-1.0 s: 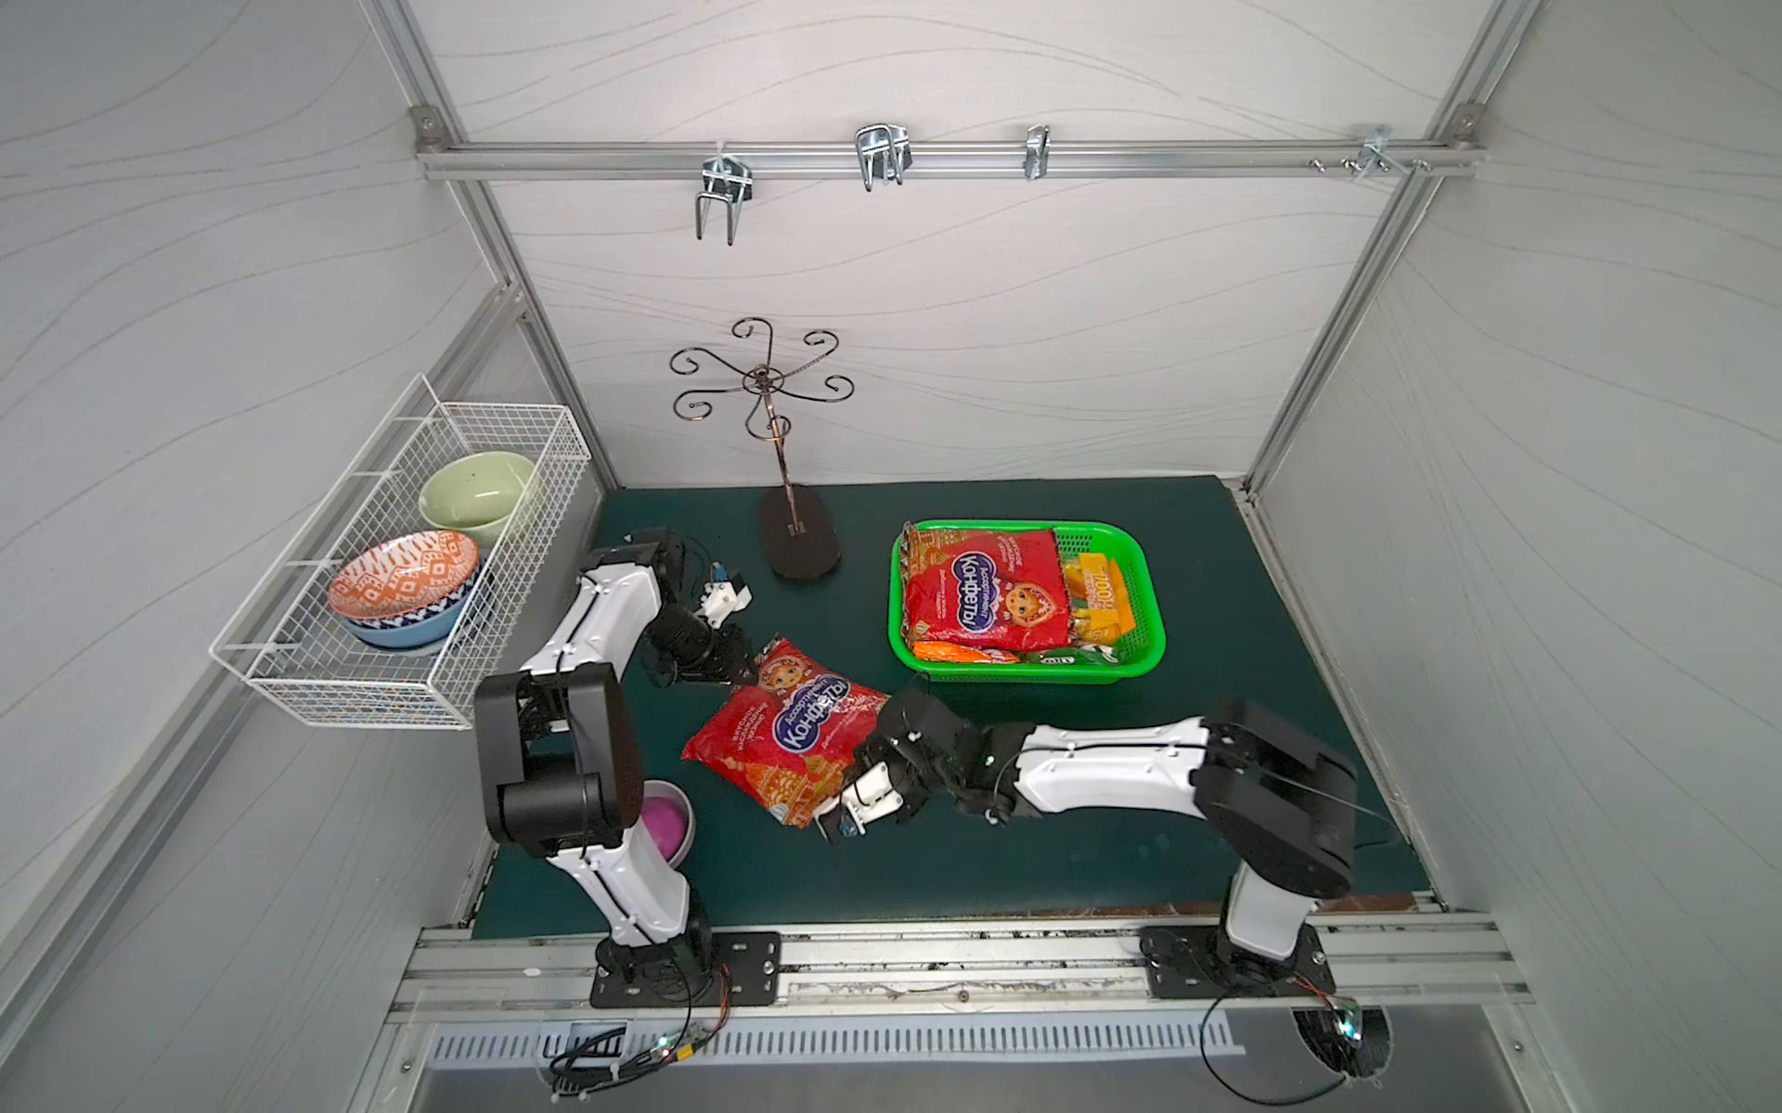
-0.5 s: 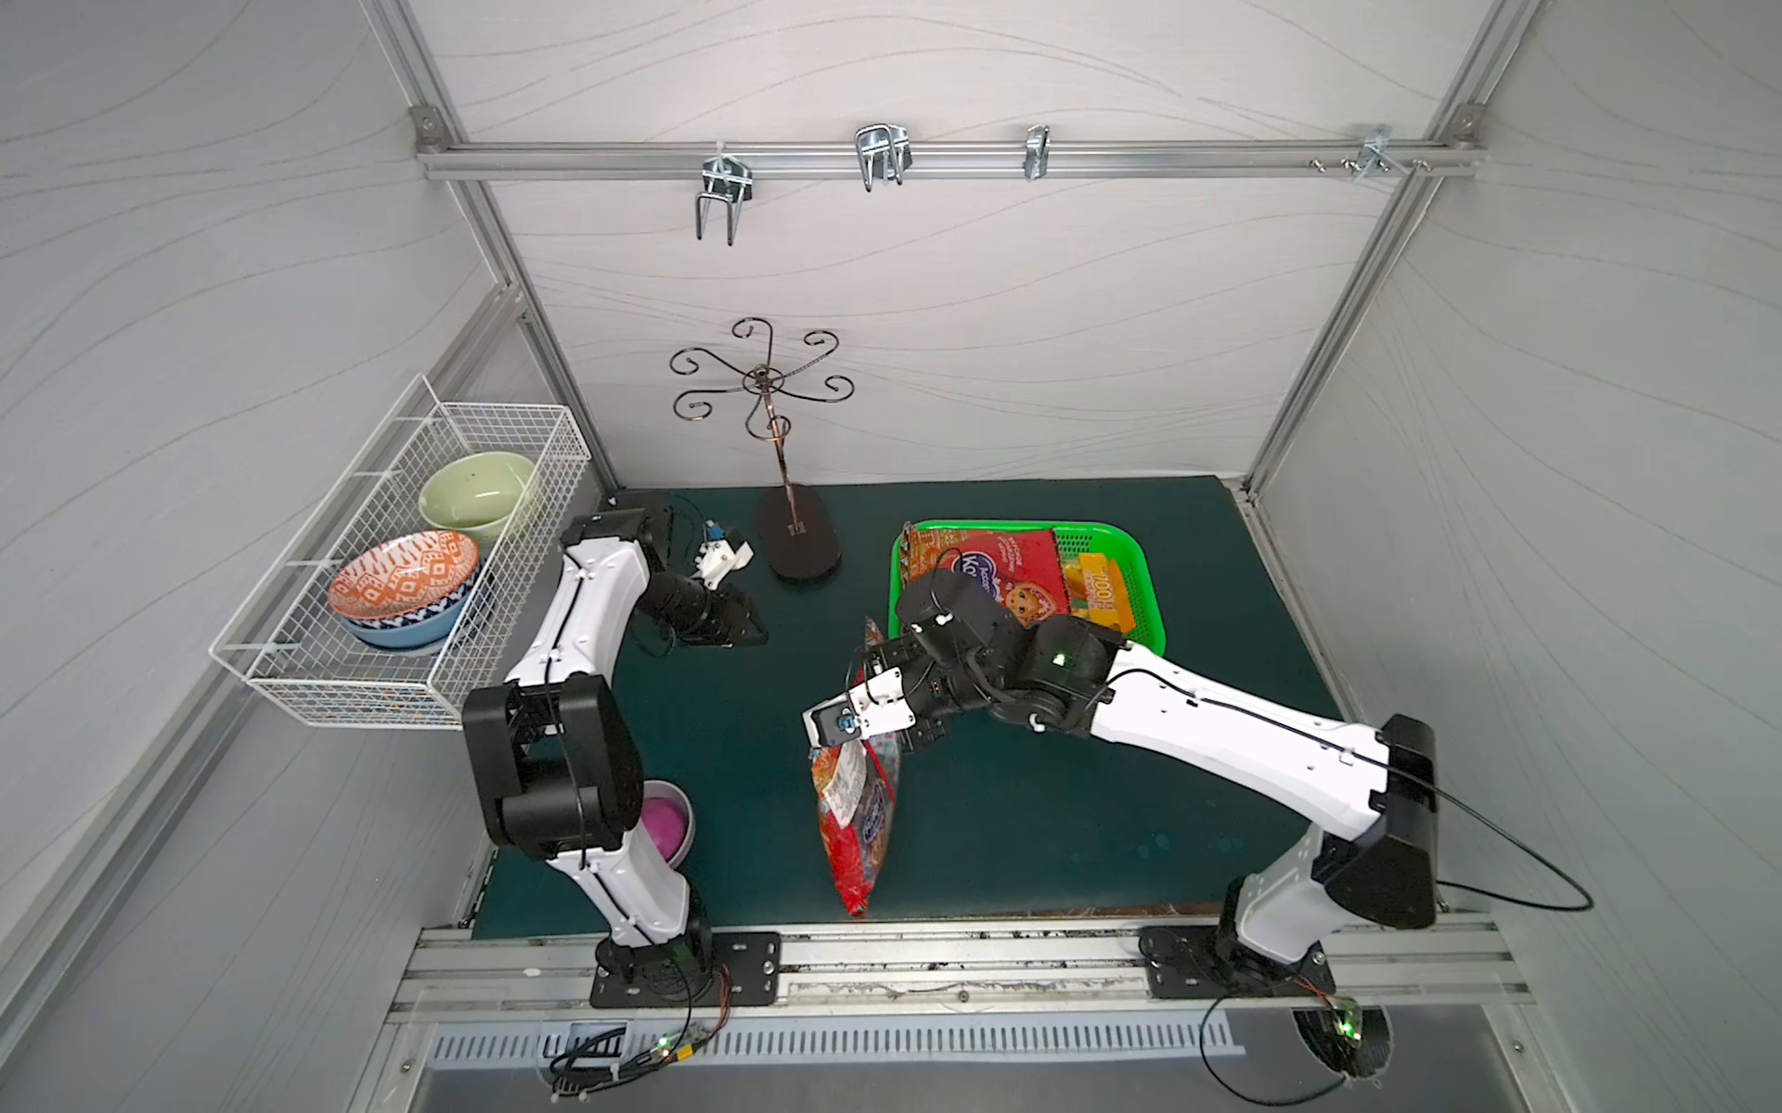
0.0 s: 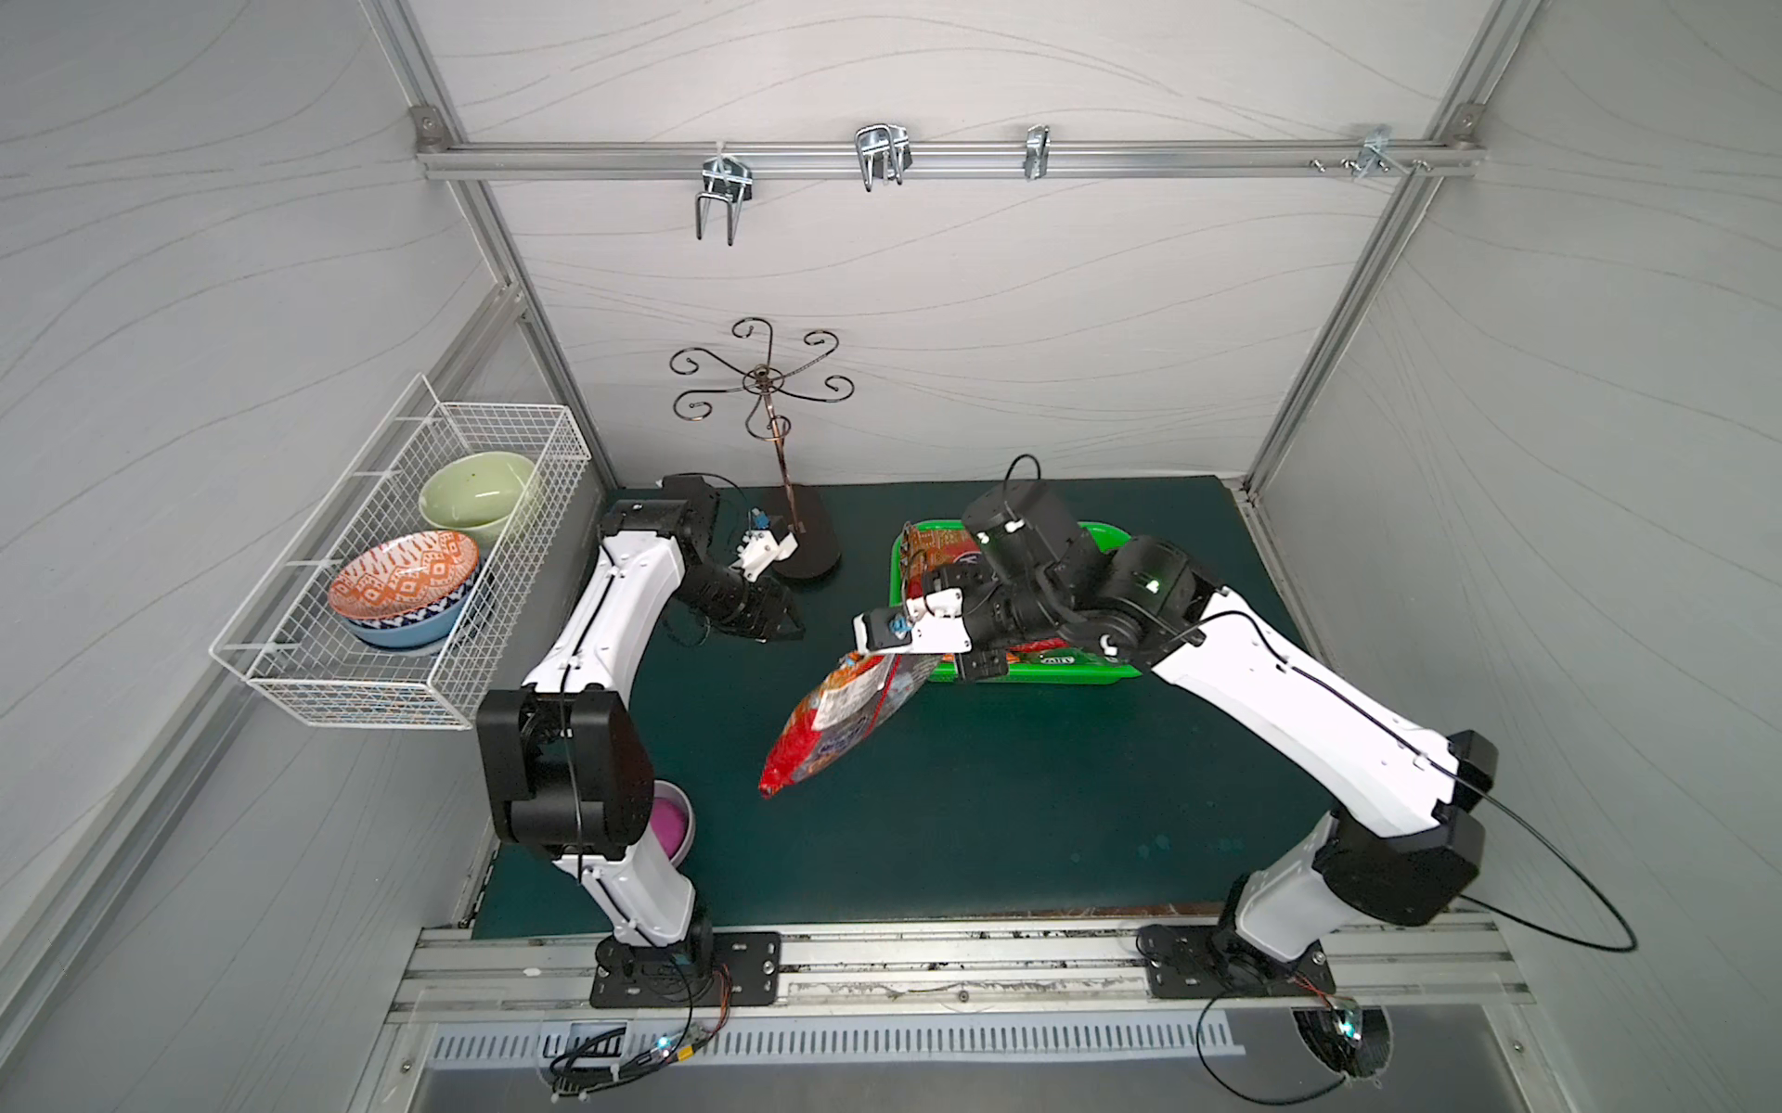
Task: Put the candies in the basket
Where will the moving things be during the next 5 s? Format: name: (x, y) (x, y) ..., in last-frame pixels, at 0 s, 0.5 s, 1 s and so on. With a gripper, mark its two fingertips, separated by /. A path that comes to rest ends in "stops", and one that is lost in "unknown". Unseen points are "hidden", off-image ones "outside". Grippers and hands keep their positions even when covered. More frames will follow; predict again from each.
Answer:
red candy bag: (846, 712) (915, 596) (944, 538) (931, 522) (933, 531) (995, 564) (1021, 582) stops
robot's left gripper: (775, 630)/(800, 634) (761, 610)/(789, 616) (790, 605)/(816, 605) (833, 614)/(858, 610) (837, 600)/(861, 596) (872, 586)/(896, 584) (882, 550)/(906, 552) (914, 541)/(937, 546) (913, 558)/(936, 564) (897, 556)/(921, 563) (844, 602)/(870, 611)
robot's right gripper: (897, 646)/(897, 646) (960, 499)/(960, 499) (975, 434)/(975, 434) (945, 436)/(945, 436) (966, 484)/(966, 484) (1068, 546)/(1093, 524) (1114, 513)/(1167, 492) (990, 514)/(1011, 533) (997, 538)/(1006, 564) (1067, 509)/(1086, 535) (1160, 572)/(1210, 605)

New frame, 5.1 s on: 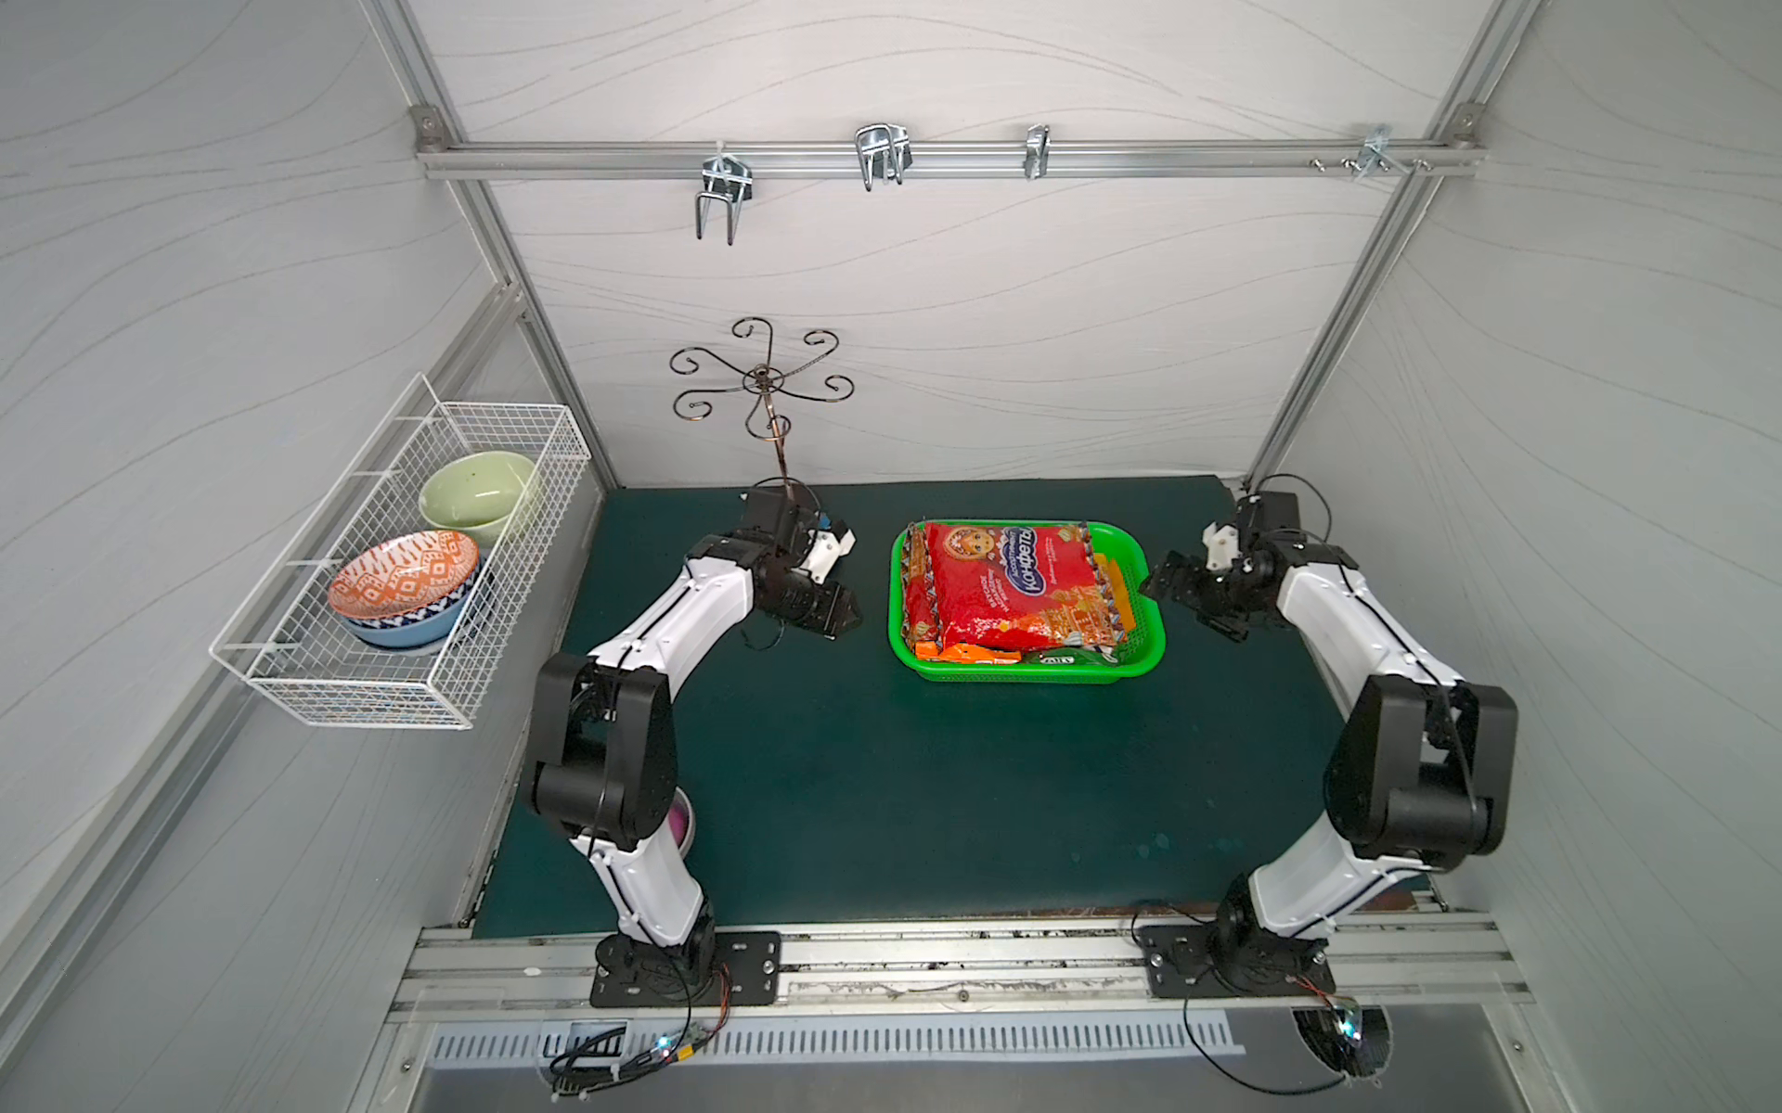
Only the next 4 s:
red candy bag: (1025, 584) (1025, 584) (983, 598) (964, 614) (944, 630) (933, 640) stops
green plastic basket: (1025, 601) (1025, 601) (986, 612) (967, 628) (949, 644) (938, 654) stops
red candy bag: (986, 587) (986, 587) (947, 598) (926, 616) (906, 635) (894, 646) stops
yellow candy pack: (1100, 595) (1100, 595) (1061, 607) (1045, 618) (1029, 630) stops
orange candy pack: (963, 648) (963, 648) (925, 662) (907, 685) (890, 707) (880, 721) stops
robot's left gripper: (834, 611)/(860, 619) (813, 617)/(841, 625) (795, 624)/(823, 629) (713, 621)/(748, 617) (706, 630)/(765, 628) stops
robot's right gripper: (1143, 591)/(1196, 619) (1134, 628)/(1143, 629) (1098, 642)/(1107, 643) (1042, 680)/(1072, 678) (1124, 606)/(1190, 604) (1127, 653)/(1186, 653) (1113, 639)/(1172, 633) stops

